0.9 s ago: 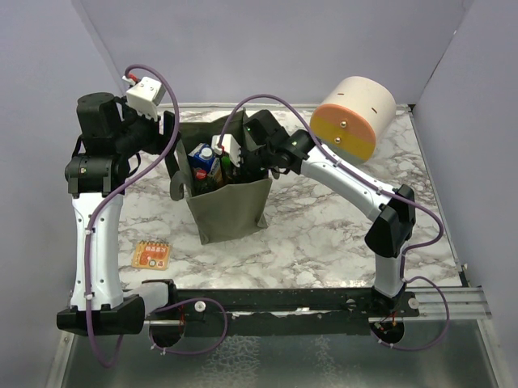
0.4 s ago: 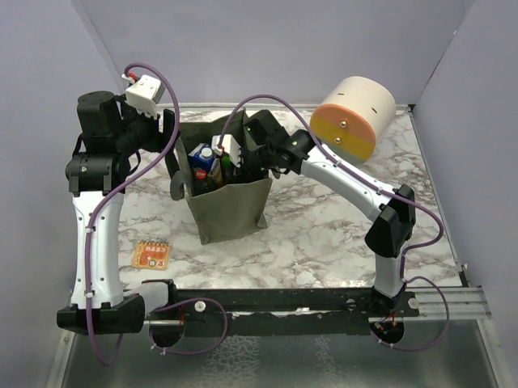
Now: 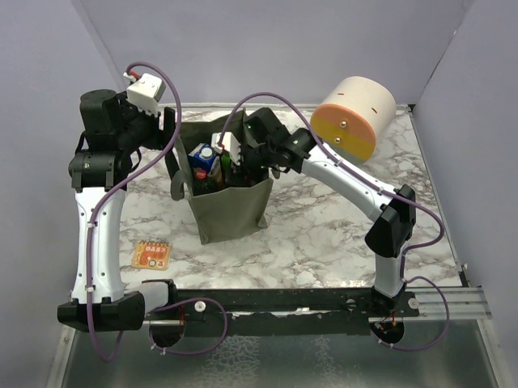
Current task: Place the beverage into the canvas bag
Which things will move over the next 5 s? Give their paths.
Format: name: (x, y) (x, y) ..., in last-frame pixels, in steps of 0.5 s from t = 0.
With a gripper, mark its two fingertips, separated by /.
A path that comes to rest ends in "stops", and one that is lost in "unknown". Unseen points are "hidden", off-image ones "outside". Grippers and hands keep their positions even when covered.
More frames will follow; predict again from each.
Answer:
robot's left gripper: (153, 119)/(177, 128) (151, 115)/(176, 125) (145, 105)/(174, 115) (143, 92)/(177, 106) (135, 79)/(172, 91) (119, 72)/(158, 84) (123, 86)/(161, 97) (112, 92)/(151, 99) (100, 104)/(140, 107) (105, 103)/(145, 108) (107, 103)/(146, 108)
robot's right gripper: (233, 193)/(235, 169) (228, 176)/(232, 144) (276, 118)/(298, 90) (322, 107)/(354, 88) (347, 100)/(383, 90) (366, 90)/(405, 83) (379, 103)/(418, 96) (370, 122)/(407, 113) (366, 124)/(402, 115) stops

